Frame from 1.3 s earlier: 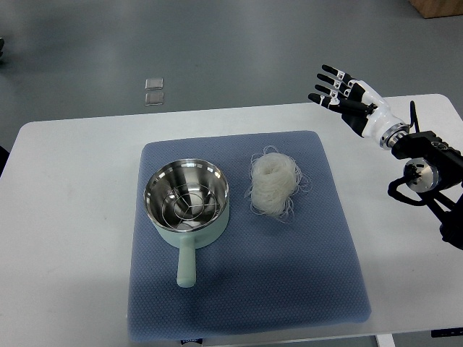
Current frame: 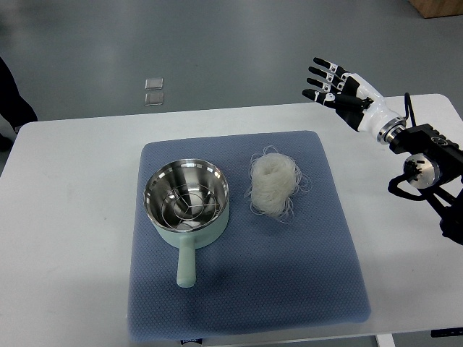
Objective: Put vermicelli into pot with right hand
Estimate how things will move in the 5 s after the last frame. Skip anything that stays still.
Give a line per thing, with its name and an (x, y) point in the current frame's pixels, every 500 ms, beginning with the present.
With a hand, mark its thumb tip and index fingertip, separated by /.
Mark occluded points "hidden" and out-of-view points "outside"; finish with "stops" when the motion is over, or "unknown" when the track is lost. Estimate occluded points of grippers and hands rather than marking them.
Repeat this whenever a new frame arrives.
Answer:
white vermicelli bundle: (273, 184) (273, 184) (273, 184) (273, 184) (273, 184) (273, 184) (272, 187) (260, 161) (240, 127) (208, 154) (183, 185)
white and black robot hand: (303, 93)/(314, 60) (291, 98)/(299, 56) (276, 133)/(259, 76) (284, 159)/(253, 117) (293, 185)/(248, 157) (297, 192)/(250, 171) (291, 202)/(247, 186) (275, 174)/(240, 151) (255, 135)/(226, 103) (220, 154)/(183, 127) (194, 168)/(150, 143)

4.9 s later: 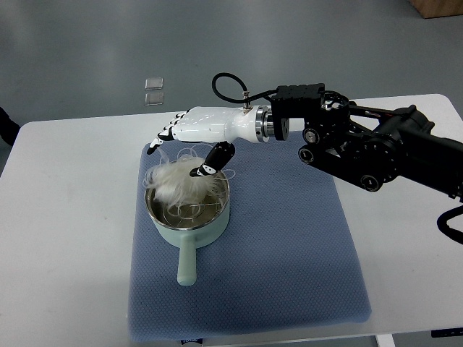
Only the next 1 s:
white vermicelli bundle: (182, 181) (184, 199) (184, 199)
white and black robot hand: (191, 173)/(148, 153) (207, 145)/(159, 99) (268, 95)/(274, 47)

